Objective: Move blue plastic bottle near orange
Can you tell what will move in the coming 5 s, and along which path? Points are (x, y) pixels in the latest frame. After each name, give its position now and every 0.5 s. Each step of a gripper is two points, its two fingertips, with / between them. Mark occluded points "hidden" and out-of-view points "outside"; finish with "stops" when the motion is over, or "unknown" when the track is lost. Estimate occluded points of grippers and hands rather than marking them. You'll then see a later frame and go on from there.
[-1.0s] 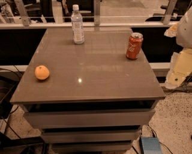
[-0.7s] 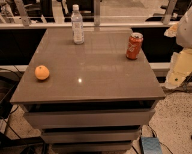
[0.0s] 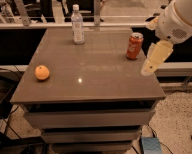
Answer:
clear plastic water bottle with blue label: (78, 26) (78, 26) (78, 26) (78, 26) (78, 26) (78, 26) (78, 26) (77, 26) (77, 25) (79, 22) (77, 25)
robot gripper: (144, 74)/(147, 27) (117, 60)/(126, 20) (109, 56)/(119, 17) (100, 50)/(113, 18) (88, 43)/(102, 19) (77, 38)/(92, 18) (69, 34)/(82, 17) (65, 30)/(75, 16) (66, 26)/(71, 18) (68, 23)/(74, 15) (65, 27)/(71, 18)

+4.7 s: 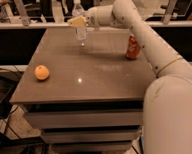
clear plastic water bottle with blue label: (80, 21) (75, 28) (73, 30) (70, 33) (62, 41) (56, 49) (55, 53) (54, 55) (54, 55) (53, 55) (52, 55)
robot gripper: (68, 22)/(74, 14) (63, 30)/(69, 19) (60, 32)/(67, 21) (56, 35)/(63, 23) (49, 42)/(56, 30) (42, 50)/(50, 38) (41, 55)/(48, 42) (41, 58)/(48, 44) (40, 58)/(47, 44) (39, 62)/(47, 43) (44, 66)/(55, 41)

